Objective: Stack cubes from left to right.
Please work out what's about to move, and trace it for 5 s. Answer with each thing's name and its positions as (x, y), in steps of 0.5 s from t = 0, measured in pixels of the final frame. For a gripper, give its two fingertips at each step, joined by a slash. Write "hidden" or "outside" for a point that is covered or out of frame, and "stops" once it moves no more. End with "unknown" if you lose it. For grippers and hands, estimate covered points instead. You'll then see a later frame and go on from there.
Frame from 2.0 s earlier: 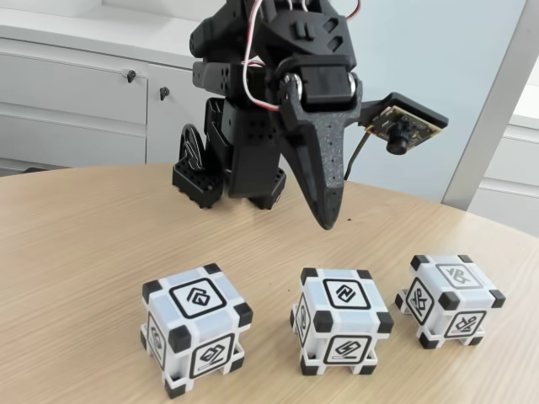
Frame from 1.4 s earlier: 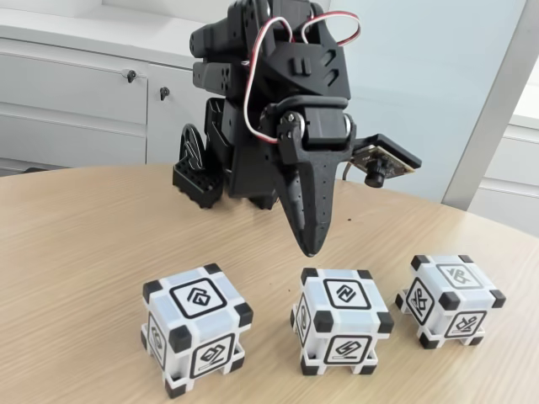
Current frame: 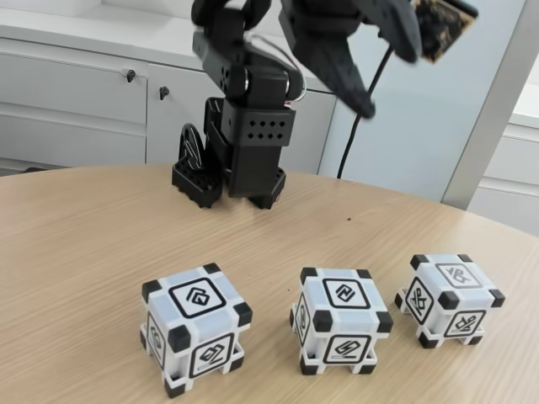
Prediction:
white cube with crossed symbol: (450, 300) (450, 300) (450, 300) (450, 300) (450, 300) (450, 300) (450, 300) (450, 300) (450, 300) (453, 300) (461, 298)
black robot gripper: (369, 115)/(413, 61) (365, 201)/(463, 184) (436, 203)/(537, 134) (414, 234)/(537, 192) (401, 247)/(537, 206) (405, 264)/(537, 226) (404, 282)/(533, 247) (389, 295)/(518, 265) (415, 306)/(536, 267) (430, 301)/(537, 268) (435, 296)/(537, 270)

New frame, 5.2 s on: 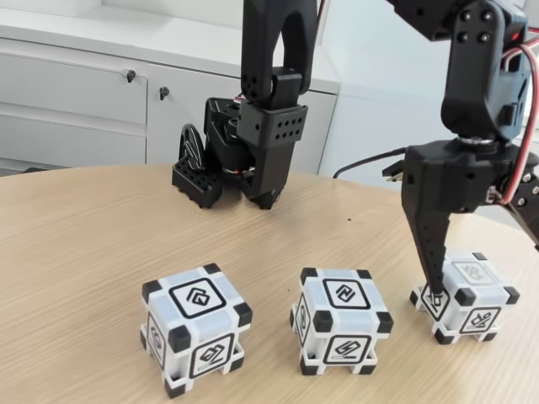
white cube with crossed symbol: (465, 297) (459, 296) (454, 295) (475, 277) (472, 263) (373, 270) (294, 269) (263, 262) (261, 261) stops
white cube with paperclip symbol: (340, 321) (340, 321) (340, 321) (340, 321) (341, 321) (344, 322) (347, 323) stops
white cube with diamond symbol: (195, 328) (195, 328) (195, 328) (195, 328) (196, 328) (199, 328) (203, 329) stops
black robot gripper: (437, 294)/(537, 270) (426, 295)/(518, 277) (415, 295)/(498, 284) (426, 274)/(521, 255) (419, 257)/(518, 238) (337, 257)/(414, 268) (274, 255)/(325, 283) (254, 252)/(286, 279) (253, 252)/(282, 279) (251, 251)/(278, 278) (250, 250)/(277, 278)

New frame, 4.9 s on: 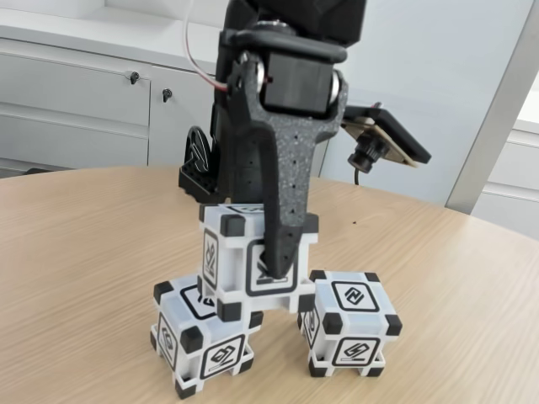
white cube with crossed symbol: (258, 259) (255, 258) (193, 249) (203, 259) (209, 242) (215, 225) (213, 223) (208, 235) (205, 256) (209, 270) (215, 277)
white cube with diamond symbol: (205, 329) (204, 328) (204, 328) (204, 328) (207, 330) (210, 332) (211, 333) (211, 333) (211, 333) (214, 334) (217, 335)
black robot gripper: (250, 250)/(277, 278) (248, 249)/(275, 277) (205, 237)/(195, 267) (205, 250)/(211, 277) (209, 233)/(218, 259) (214, 216)/(224, 242) (213, 212)/(223, 238) (209, 223)/(218, 248) (204, 244)/(217, 271) (205, 248)/(240, 286) (238, 234)/(297, 270)

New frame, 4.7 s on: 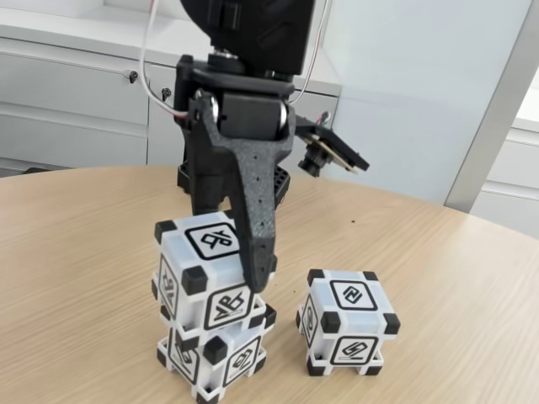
white cube with paperclip symbol: (347, 322) (347, 322) (347, 322) (347, 322) (348, 323) (348, 323) (349, 324) (347, 321) (348, 317) (348, 313) (349, 309)
black robot gripper: (207, 246)/(257, 291) (259, 227)/(324, 256) (311, 208)/(390, 221) (362, 189)/(457, 185) (352, 219)/(437, 231) (342, 249)/(416, 277) (333, 279)/(395, 323) (344, 270)/(411, 317) (337, 274)/(395, 322) (330, 279)/(380, 326) (323, 283)/(364, 331)

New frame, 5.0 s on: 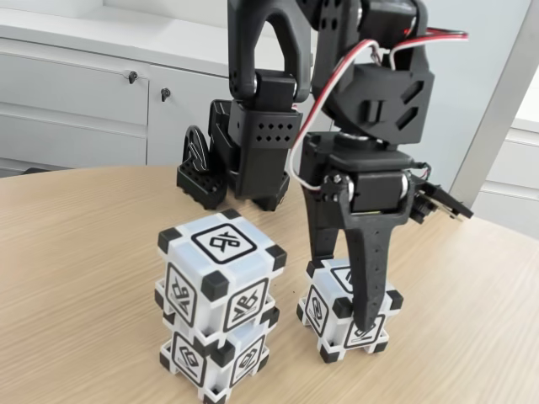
white cube with paperclip symbol: (349, 309) (349, 307) (368, 302) (376, 268) (394, 162) (366, 125) (326, 110) (296, 124) (272, 155) (240, 180) (209, 176)
black robot gripper: (323, 283)/(364, 331) (327, 277)/(366, 324) (342, 268)/(389, 309) (343, 236)/(391, 255) (346, 135)/(399, 119) (324, 103)/(367, 81) (295, 92)/(325, 72) (275, 104)/(293, 92) (260, 130)/(268, 131) (239, 151)/(234, 161) (217, 149)/(200, 160)

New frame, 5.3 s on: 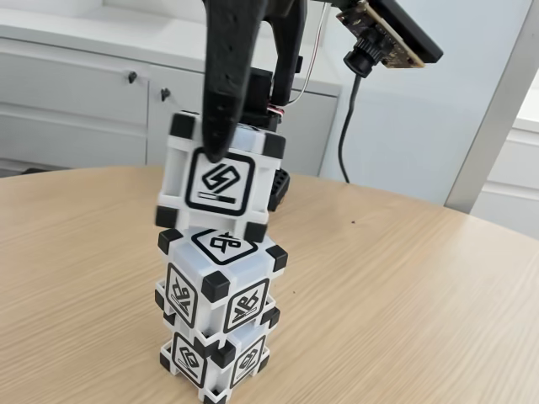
white cube with paperclip symbol: (221, 176) (222, 175) (257, 180) (264, 181) (260, 181) (248, 184) (234, 202) stops
black robot gripper: (224, 150)/(214, 162) (227, 151)/(218, 163) (248, 154)/(257, 169) (253, 155)/(263, 170) (251, 155)/(258, 170) (245, 153)/(249, 167) (254, 149)/(269, 158) (316, 123)/(330, 126) (379, 98)/(391, 93) (398, 129)/(408, 124) (352, 247)/(359, 247)

